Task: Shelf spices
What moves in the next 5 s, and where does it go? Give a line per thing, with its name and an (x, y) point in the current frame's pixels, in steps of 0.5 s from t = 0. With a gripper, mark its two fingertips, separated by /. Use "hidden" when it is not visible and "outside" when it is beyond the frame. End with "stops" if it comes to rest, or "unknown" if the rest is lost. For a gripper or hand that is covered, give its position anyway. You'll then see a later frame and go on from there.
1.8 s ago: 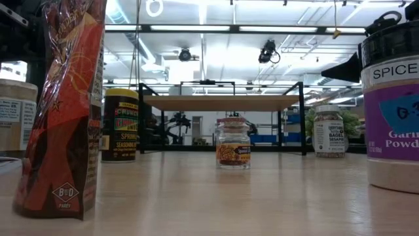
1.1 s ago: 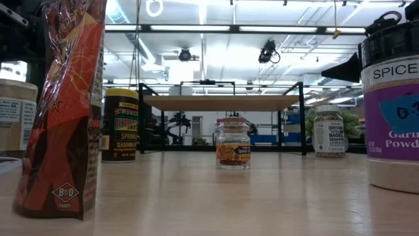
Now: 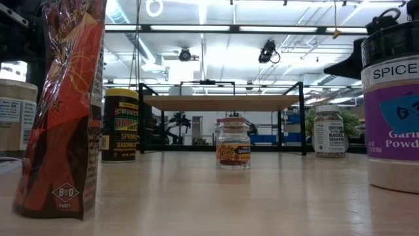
robot's right gripper: (324, 71)/(324, 71) (329, 63)/(329, 63) (324, 57)/(324, 57) (327, 66)/(327, 66) (335, 67)/(335, 67) (366, 92)/(366, 92) (375, 108)/(376, 109) (358, 108)/(365, 110) (335, 101)/(349, 106) (321, 102)/(336, 106) (317, 111)/(332, 113)

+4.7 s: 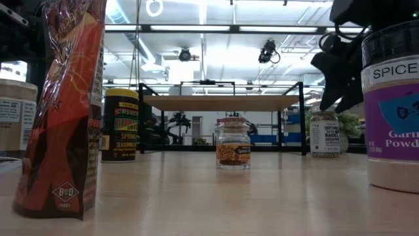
bagel seasoning jar with white lid: (325, 132) (321, 131) (319, 131) (317, 132) stops
robot's right gripper: (322, 111)/(336, 113) (316, 110)/(331, 112) (313, 110)/(328, 113) (316, 112)/(327, 114) (342, 119)/(352, 121) (349, 110)/(357, 114) (340, 124)/(357, 128) (318, 120)/(349, 125) (302, 124)/(327, 127) (305, 129)/(325, 130) (307, 129)/(323, 130)

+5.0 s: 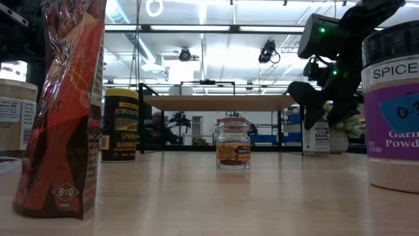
bagel seasoning jar with white lid: (316, 132) (315, 132) (316, 119) (296, 99) (277, 79) (260, 63) (251, 65) (257, 70) (270, 79) (269, 76) (265, 73)
robot's right gripper: (307, 129)/(323, 130) (307, 130)/(324, 132) (308, 116)/(324, 117) (287, 76)/(302, 80) (271, 52)/(284, 57) (246, 63)/(258, 68) (238, 63)/(251, 65) (253, 72)/(267, 73) (264, 81)/(278, 79) (261, 79)/(275, 79) (256, 72)/(270, 73)

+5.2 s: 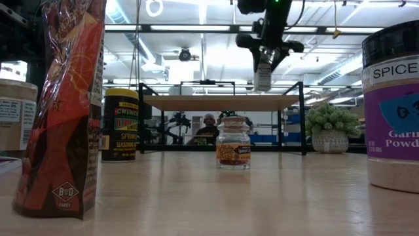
bagel seasoning jar with white lid: (263, 72) (264, 64) (270, 71) (275, 78) (276, 80) (276, 82) stops
robot's right gripper: (257, 73)/(270, 74) (258, 66)/(271, 70) (262, 79)/(275, 82) (271, 79)/(285, 80) (269, 79)/(283, 81) (270, 83)/(283, 84) (268, 83)/(283, 84) (268, 85)/(283, 87) (267, 85)/(281, 86) (264, 84)/(282, 86) (262, 81)/(281, 83)

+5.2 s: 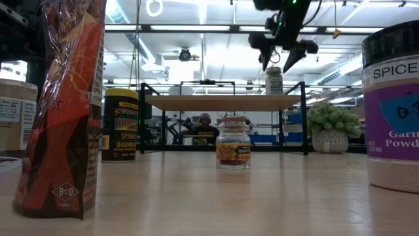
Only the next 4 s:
robot's left gripper: (95, 39)/(94, 38) (95, 39)/(94, 38) (95, 39)/(94, 38) (95, 39)/(94, 38) (95, 39)/(94, 38) (95, 39)/(94, 38) (95, 22)/(94, 21) (99, 11)/(98, 10) (122, 7)/(122, 7)
robot's right gripper: (264, 70)/(283, 72) (276, 52)/(297, 55) (305, 56)/(329, 62) (308, 70)/(332, 76) (349, 59)/(375, 68) (368, 53)/(392, 63) (364, 51)/(390, 63) (360, 53)/(387, 64) (360, 53)/(387, 64)

